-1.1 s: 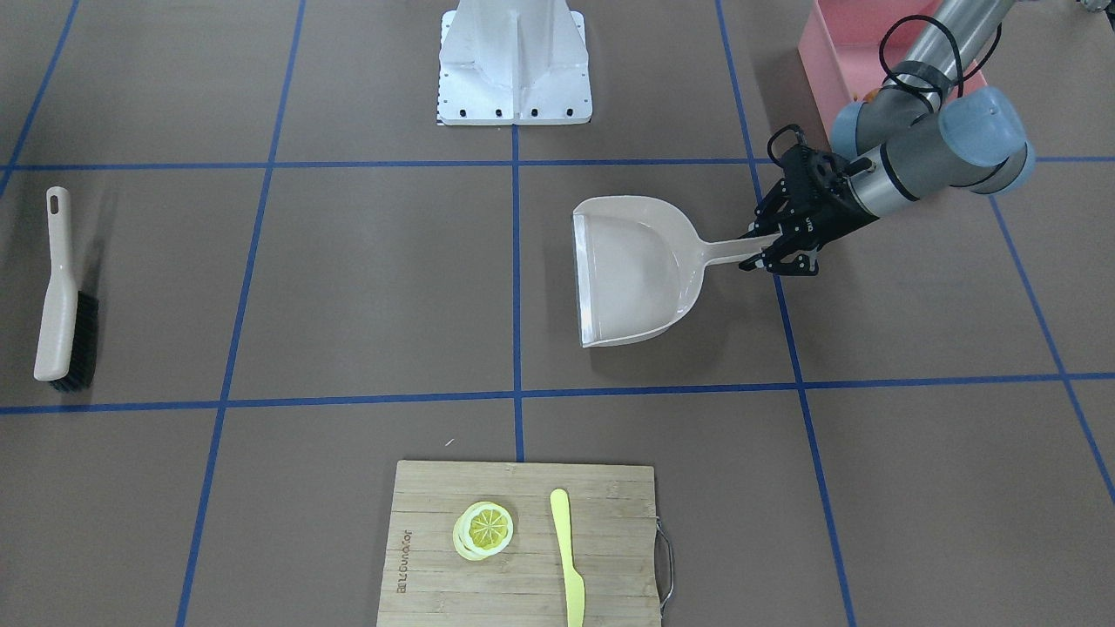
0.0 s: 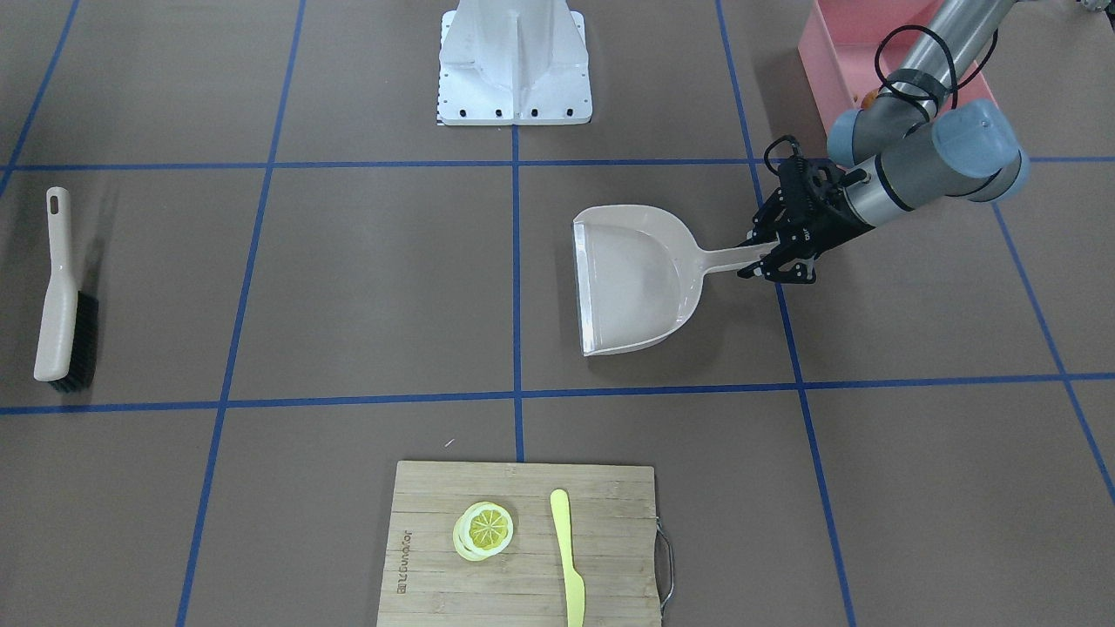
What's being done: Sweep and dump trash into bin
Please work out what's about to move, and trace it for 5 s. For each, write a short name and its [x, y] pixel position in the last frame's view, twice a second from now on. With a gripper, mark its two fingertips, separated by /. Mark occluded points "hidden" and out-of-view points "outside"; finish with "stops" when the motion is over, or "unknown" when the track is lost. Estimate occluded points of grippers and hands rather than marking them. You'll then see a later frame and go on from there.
robot's left gripper: [741, 273]/[737, 253] [749, 285]/[740, 241] [780, 272]/[764, 218] [887, 250]/[851, 197] [1046, 254]/[984, 215] outside/[1075, 220] outside stops

